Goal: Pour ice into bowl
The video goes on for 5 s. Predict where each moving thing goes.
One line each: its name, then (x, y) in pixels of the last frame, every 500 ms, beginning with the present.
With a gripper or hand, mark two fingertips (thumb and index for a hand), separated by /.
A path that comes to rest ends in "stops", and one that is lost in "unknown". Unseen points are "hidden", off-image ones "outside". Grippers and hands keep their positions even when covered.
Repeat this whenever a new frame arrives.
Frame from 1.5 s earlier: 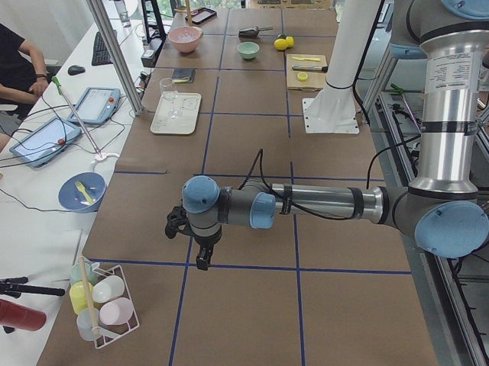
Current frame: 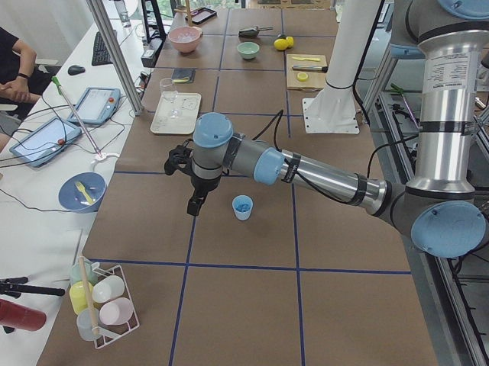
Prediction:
green bowl: (248, 50) (248, 50) (248, 50) (248, 50) (248, 50) (248, 50) (250, 50) (251, 49) (249, 52) (248, 77) (247, 102)
robot's left gripper: (197, 206)/(209, 184) (220, 192)/(227, 170) (238, 191)/(240, 170) (244, 188)/(246, 167) (245, 187)/(247, 167) (245, 187)/(247, 167) (245, 187)/(247, 167) (246, 187)/(248, 167) (250, 194)/(251, 174) (254, 199)/(255, 180) (260, 210)/(260, 191)
robot's right gripper: (239, 4)/outside (239, 5)/(239, 1) (237, 13)/(240, 9) (242, 35)/(243, 30) (251, 45)/(251, 39) (253, 49)/(253, 43) (253, 48)/(253, 48) (254, 46)/(254, 46) (250, 46)/(251, 46) (253, 72)/(253, 72) (254, 97)/(254, 97)

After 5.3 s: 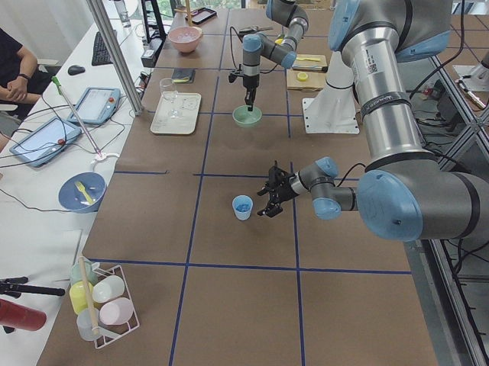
light blue cup: (242, 207) (242, 207) (242, 207) (242, 207) (242, 207) (242, 207) (242, 207) (242, 207) (239, 203) (235, 194) (236, 181)
green bowl: (247, 116) (245, 123) (243, 129) stops
robot's left gripper: (258, 213)/(258, 195) (254, 215)/(255, 197) (253, 217)/(254, 199) (252, 218)/(252, 201) (248, 218)/(248, 201) (244, 220)/(244, 202) (241, 222)/(241, 204) (240, 220)/(239, 202) (238, 218)/(237, 204) (231, 208)/(232, 195) (232, 187)/(235, 175)
robot's right gripper: (251, 110)/(252, 109) (249, 121)/(250, 120) (247, 123)/(247, 123) (245, 125)/(247, 120) (243, 125)/(248, 116) (240, 120)/(245, 111) (237, 99)/(241, 90) (235, 86)/(238, 77) stops

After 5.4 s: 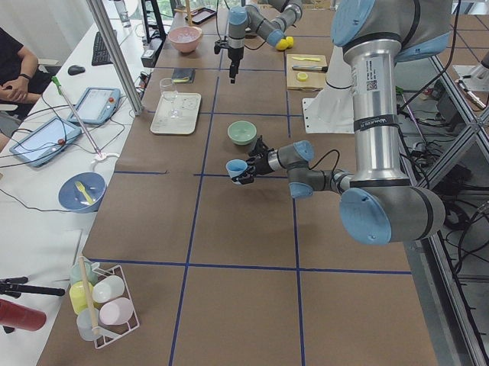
light blue cup: (237, 171) (235, 156) (233, 142) (232, 134) (231, 128) stops
hand on the left: (15, 91)/(21, 95) (15, 91)/(21, 95) (15, 91)/(21, 95) (15, 91)/(21, 95) (15, 91)/(21, 95) (15, 91)/(21, 95) (15, 91)/(21, 95) (15, 91)/(21, 95) (16, 92)/(22, 95) (20, 92)/(26, 96) (24, 93)/(31, 98)
hand on the right: (4, 86)/(8, 98) (4, 86)/(8, 98) (4, 86)/(8, 98) (5, 87)/(9, 98) (6, 87)/(9, 98) (8, 86)/(9, 98) (9, 86)/(9, 98) (9, 86)/(10, 98) (10, 86)/(12, 98) (12, 87)/(16, 98) (15, 88)/(21, 99)
robot's left gripper: (233, 180)/(237, 170) (231, 163)/(236, 152) (229, 150)/(233, 139) (222, 144)/(223, 132) (226, 136)/(228, 127) (225, 135)/(227, 132) (224, 131)/(227, 135) (224, 127)/(227, 136) (224, 124)/(226, 136) stops

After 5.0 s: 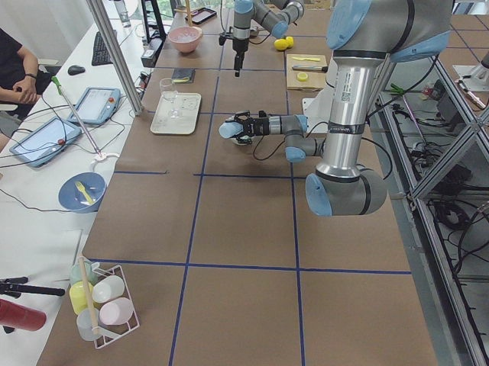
light blue cup: (231, 129) (232, 127) (233, 125) (233, 123) (234, 123) (235, 124) (236, 127) (239, 140) (240, 153) (238, 167) (237, 181)
robot's left gripper: (225, 122)/(227, 136) (226, 121)/(228, 135) (227, 119)/(229, 133) (228, 115)/(229, 129) (228, 115)/(230, 129) (229, 114)/(232, 127) (230, 122)/(235, 130) (232, 139)/(239, 141) (232, 159)/(239, 156) (230, 178)/(237, 171) (231, 190)/(236, 179)

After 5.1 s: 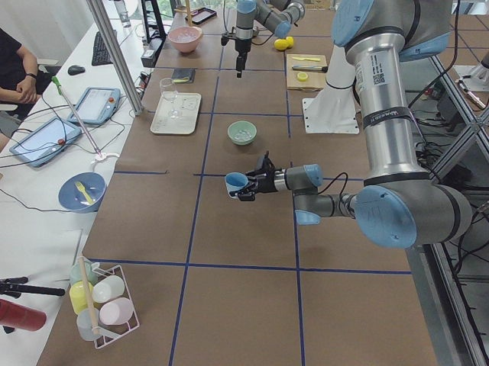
light blue cup: (236, 185) (232, 190) (229, 194) (230, 197) (231, 199) stops
hand on the left: (24, 93)/(31, 98) (24, 93)/(31, 98) (24, 93)/(31, 98) (24, 93)/(31, 98) (24, 93)/(31, 98) (24, 93)/(31, 98) (24, 93)/(31, 98) (23, 97)/(26, 103) (21, 102)/(21, 108) (19, 107)/(16, 114) (24, 109)/(20, 116)
hand on the right: (17, 88)/(19, 99) (17, 88)/(19, 99) (17, 88)/(19, 99) (17, 88)/(19, 99) (17, 88)/(19, 99) (17, 88)/(19, 99) (17, 88)/(19, 99) (29, 81)/(32, 89) (42, 73)/(46, 77) (55, 65)/(60, 65) (58, 64)/(64, 63)
robot's left gripper: (230, 193)/(235, 182) (224, 199)/(227, 187) (223, 203)/(226, 191) (225, 205)/(227, 193) (227, 208)/(230, 197) (229, 210)/(234, 194) (230, 209)/(235, 192) (231, 209)/(236, 192) (233, 204)/(238, 187) (232, 197)/(238, 179) (225, 196)/(232, 179)
robot's right gripper: (240, 77)/(244, 70) (243, 80)/(246, 73) (243, 81)/(247, 74) (243, 81)/(247, 74) (243, 81)/(247, 74) (243, 81)/(247, 74) (243, 81)/(247, 74) (246, 84)/(249, 77) (244, 94)/(248, 87) (237, 116)/(242, 107) (241, 125)/(244, 116)

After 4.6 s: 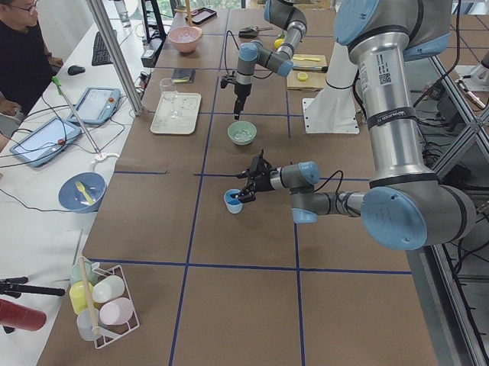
green bowl: (241, 133) (241, 133) (241, 133) (242, 131) (242, 124) (240, 109) (236, 89) (235, 71) (240, 59) (244, 51) (246, 49)
hand on the left: (19, 108)/(15, 114) (25, 109)/(21, 117) (28, 110)/(25, 118) outside outside outside outside outside outside outside outside
robot's left gripper: (231, 196)/(237, 178) (224, 196)/(231, 180) (215, 197)/(224, 182) (201, 197)/(213, 183) (183, 201)/(200, 190) (178, 223)/(199, 211) (182, 230)/(202, 213) (191, 242)/(209, 222) (193, 245)/(209, 224) (192, 243)/(205, 220) (192, 242)/(205, 220)
robot's right gripper: (237, 118)/(242, 109) (241, 126)/(245, 117) (243, 129)/(246, 120) (245, 127)/(245, 126) (245, 123)/(245, 123) (243, 106)/(243, 105) (236, 83)/(236, 83) (235, 66)/(235, 65) (240, 52)/(240, 52) (245, 48)/(245, 48) (247, 45)/(247, 45)

